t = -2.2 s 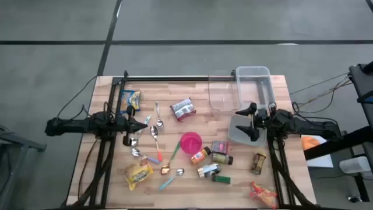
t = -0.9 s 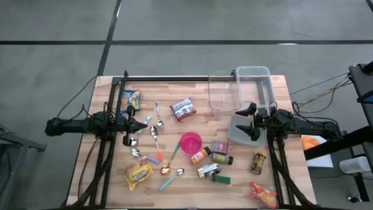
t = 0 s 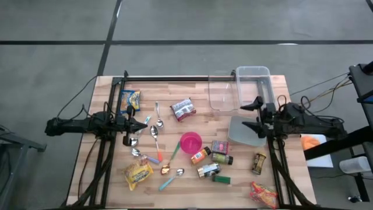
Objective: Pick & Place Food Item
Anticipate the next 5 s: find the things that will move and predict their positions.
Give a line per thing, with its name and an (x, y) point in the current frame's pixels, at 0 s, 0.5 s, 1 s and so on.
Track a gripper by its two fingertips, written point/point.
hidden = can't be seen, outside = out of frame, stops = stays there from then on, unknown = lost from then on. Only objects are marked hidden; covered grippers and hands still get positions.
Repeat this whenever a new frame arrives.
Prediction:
robot's right gripper: (241, 122)/(240, 108) (228, 120)/(227, 107) (209, 121)/(210, 109) (193, 124)/(195, 111) (186, 126)/(187, 112) (184, 117)/(187, 103) (190, 114)/(194, 102) (191, 113)/(193, 101) (191, 113)/(194, 102) (191, 114)/(193, 106) (191, 113)/(191, 111)

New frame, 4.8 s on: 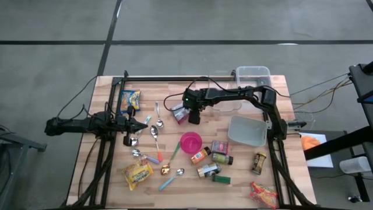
silver and maroon snack packet: (184, 111) (183, 113) (182, 113) (184, 108) (190, 95) (217, 77) (245, 68) (253, 77) (253, 85) (253, 89) (253, 95)
robot's right gripper: (191, 113)/(192, 109) (191, 113)/(191, 113) (190, 110)/(190, 110) (188, 102)/(188, 101) (192, 91)/(192, 90) (226, 73)/(226, 73) (252, 67)/(252, 67) (261, 75)/(262, 75) (260, 83)/(261, 83) (258, 82)/(263, 82) (256, 83)/(264, 81)

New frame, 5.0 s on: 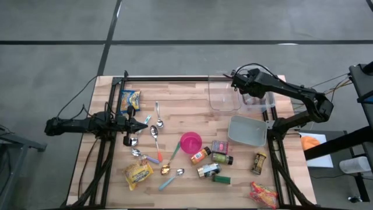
robot's right gripper: (256, 83)/(264, 81) (252, 82)/(261, 80) (239, 91)/(248, 87) (231, 126)/(237, 119) (236, 163)/(242, 156) (243, 193)/(250, 186) (248, 205)/(255, 198) (252, 203)/(259, 196) (252, 201)/(259, 194) (254, 199)/(260, 191) (256, 196)/(258, 194)

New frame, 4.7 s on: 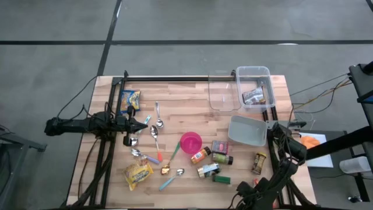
red snack bag: (265, 194) (264, 193) (263, 192) (258, 190) hidden (242, 183) stops
robot's right gripper: (254, 198)/(259, 192) (257, 195)/(257, 195) (258, 193)/(258, 193) (253, 189)/(253, 188) (241, 182)/(241, 181) (239, 178)/(239, 178) (236, 183)/(236, 183) (231, 187)/(236, 183) (230, 187)/(239, 181) (233, 187)/(242, 179) (233, 187)/(241, 180)

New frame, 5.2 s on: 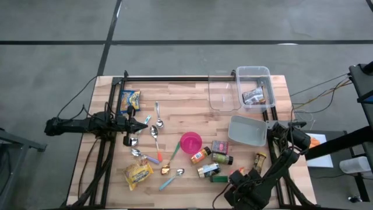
red snack bag: (242, 181) (242, 181) (243, 181) (245, 175) (233, 161) (220, 135) (219, 108) (232, 80) (249, 68) (249, 79) (248, 85)
robot's right gripper: (234, 187)/(240, 182) (238, 185)/(239, 185) (240, 184)/(240, 184) (245, 178)/(245, 178) (230, 167)/(230, 167) (218, 142)/(219, 142) (215, 114)/(215, 113) (227, 82)/(227, 81) (246, 70)/(246, 70) (245, 76)/(245, 76) (243, 79)/(245, 78)

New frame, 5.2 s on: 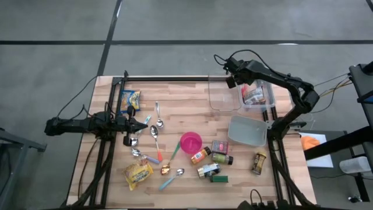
robot's right gripper: (242, 79)/(246, 77) (241, 77)/(246, 75) (235, 78)/(240, 75) (213, 97)/(217, 92) (199, 101)/(201, 95) stops

